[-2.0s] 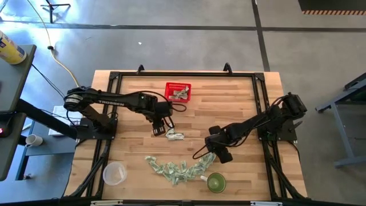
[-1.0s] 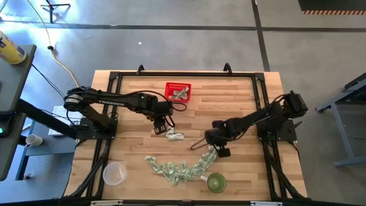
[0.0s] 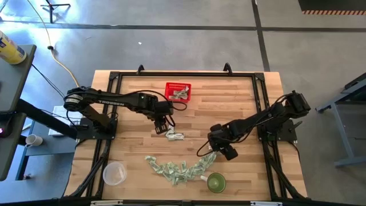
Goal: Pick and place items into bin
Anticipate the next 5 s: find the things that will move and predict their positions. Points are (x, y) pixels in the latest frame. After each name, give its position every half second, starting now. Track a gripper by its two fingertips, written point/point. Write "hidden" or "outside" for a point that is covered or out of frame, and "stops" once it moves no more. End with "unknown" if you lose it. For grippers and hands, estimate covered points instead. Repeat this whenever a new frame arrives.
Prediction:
pale green packet 1: (211, 149) hidden hidden hidden (198, 129) stops
pale green packet 2: (213, 152) hidden hidden hidden (200, 108) (178, 93) stops
robot's left gripper: (162, 116)/(164, 122) (162, 116)/(164, 122) (162, 116)/(164, 122) (162, 116)/(164, 122) (162, 115)/(164, 120) (158, 107)/(161, 112) (155, 128)/(155, 134) (147, 151)/(144, 157) (150, 155)/(148, 161) (151, 152)/(150, 154) (157, 124)/(157, 124)
robot's right gripper: (221, 151)/(217, 144) (217, 152)/(214, 147) (216, 149)/(214, 144) (213, 137)/(213, 137) (202, 105)/(202, 105) (183, 92)/(184, 91) (184, 99)/(185, 90) (203, 119)/(202, 109) (216, 114)/(218, 105) (216, 108)/(220, 99) (217, 104)/(222, 96)

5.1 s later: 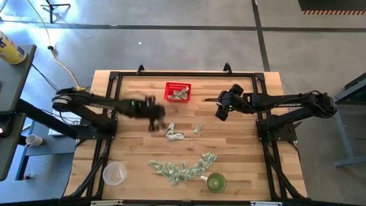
pale green packet 4: (212, 158) (212, 158) (212, 158) (212, 158) (212, 158) (212, 158) (209, 154) (206, 147) (202, 139) stops
pale green packet 5: (208, 157) (208, 157) (208, 157) (208, 157) (208, 157) (208, 157) hidden hidden hidden hidden (208, 135)
pale green packet 6: (205, 158) (205, 158) (205, 158) (205, 158) (205, 158) (205, 158) (203, 151) (199, 140) (196, 129) (185, 108) (176, 93)
robot's left gripper: (161, 111)/(161, 111) (177, 88)/(177, 90) (171, 97)/(173, 103) (169, 110)/(171, 114) (168, 122)/(170, 127) (162, 128)/(164, 132) (162, 126)/(163, 131) (160, 126)/(162, 131) (159, 124)/(161, 129) (152, 118)/(155, 121) (146, 121)/(149, 124)
robot's right gripper: (217, 104)/(222, 96) (216, 108)/(222, 100) (220, 131)/(218, 122) (218, 141)/(219, 133) (220, 148)/(217, 139) (222, 161)/(216, 153) (216, 164)/(211, 155) (214, 156)/(213, 155) (201, 128)/(201, 128) (183, 92)/(183, 92) (181, 93)/(183, 87)

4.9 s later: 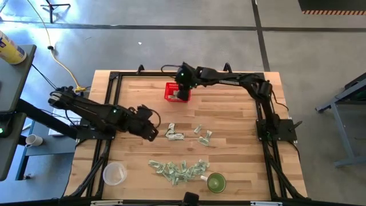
pale green packet 4: (203, 141) (203, 141) (203, 141) (203, 141) (203, 141) (202, 143) (200, 145) stops
pale green packet 5: (208, 135) hidden hidden hidden hidden hidden hidden hidden hidden (182, 94) (183, 93)
robot's left gripper: (150, 121)/(153, 124) (143, 120)/(146, 124) (153, 135)/(153, 140) (153, 134)/(155, 138) (156, 131)/(157, 135) (155, 131)/(156, 135) (155, 131)/(156, 135) (155, 132)/(156, 135) (155, 132)/(157, 135) (161, 130)/(162, 133) (161, 129)/(163, 132)
robot's right gripper: (179, 89)/(180, 86) (189, 116)/(190, 108) (208, 133)/(210, 127) (214, 133)/(212, 126) (210, 137)/(206, 130) (207, 139)/(203, 133) (204, 142)/(200, 137) (206, 140)/(205, 136) (188, 124)/(188, 124) (185, 92)/(186, 91) (184, 100)/(187, 93)

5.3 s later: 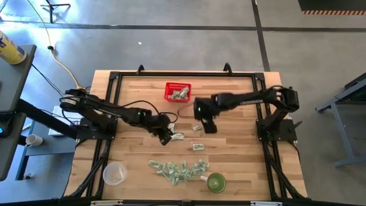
pale green packet 1: (198, 128) hidden hidden hidden hidden (180, 93) stops
pale green packet 4: (198, 147) (198, 147) (198, 147) (198, 147) (198, 147) (198, 147) hidden hidden hidden (176, 94) (178, 94)
robot's left gripper: (167, 134)/(170, 137) (168, 136)/(169, 139) (153, 130)/(156, 133) (145, 128)/(147, 131) (148, 128)/(150, 132) (152, 128)/(153, 133) (152, 129)/(153, 133) (152, 129)/(152, 133) (152, 128)/(153, 133) (151, 131)/(152, 135) (157, 144)/(156, 150)
robot's right gripper: (203, 125)/(201, 117) (198, 132)/(197, 124) (199, 126)/(199, 125) (178, 86)/(178, 85) (177, 96)/(178, 90) (202, 137)/(201, 130) (199, 150)/(198, 142) (197, 138)/(198, 137) (176, 89)/(177, 88) (175, 95)/(177, 88) (197, 134)/(197, 124)

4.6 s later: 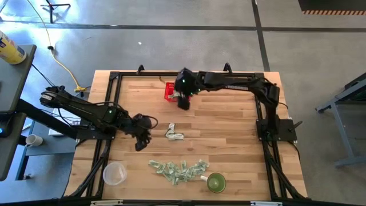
pale green packet 7: (154, 164) (154, 164) (154, 164) hidden (180, 94) stops
robot's left gripper: (151, 136)/(151, 140) (154, 147)/(153, 153) (154, 159)/(152, 167) (161, 151)/(161, 151) (176, 96)/(176, 96) (170, 102)/(171, 107) (175, 145)/(174, 149) (184, 174)/(184, 175) (195, 180)/(194, 181) (197, 174)/(197, 176) (198, 179)/(198, 180)
robot's right gripper: (176, 99)/(178, 91) (200, 136)/(200, 126) (225, 135)/(230, 126) (232, 122)/(238, 114) (235, 112)/(242, 107) (233, 117)/(239, 111) (231, 129)/(235, 122) (237, 159)/(238, 157) (238, 182)/(238, 181) (229, 192)/(229, 192) (227, 187)/(227, 187)

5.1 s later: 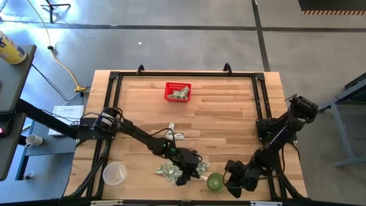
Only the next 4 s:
green mug with white handle: (216, 183) (216, 183) (218, 183) (221, 174) (219, 176) (218, 180) stops
robot's left gripper: (199, 179)/(199, 180) (203, 184)/(203, 184) (209, 185)/(209, 186) (213, 171)/(213, 173) (215, 165)/(215, 166) (214, 168)/(213, 169) (209, 168)/(209, 169) (203, 168)/(203, 170) (200, 167)/(199, 168)
robot's right gripper: (226, 186)/(226, 186) (226, 185)/(227, 184) (226, 183)/(226, 183) (227, 184)/(227, 183) (226, 178)/(226, 177) (227, 177)/(227, 177) (235, 194)/(235, 194) outside (218, 203)/(218, 203)

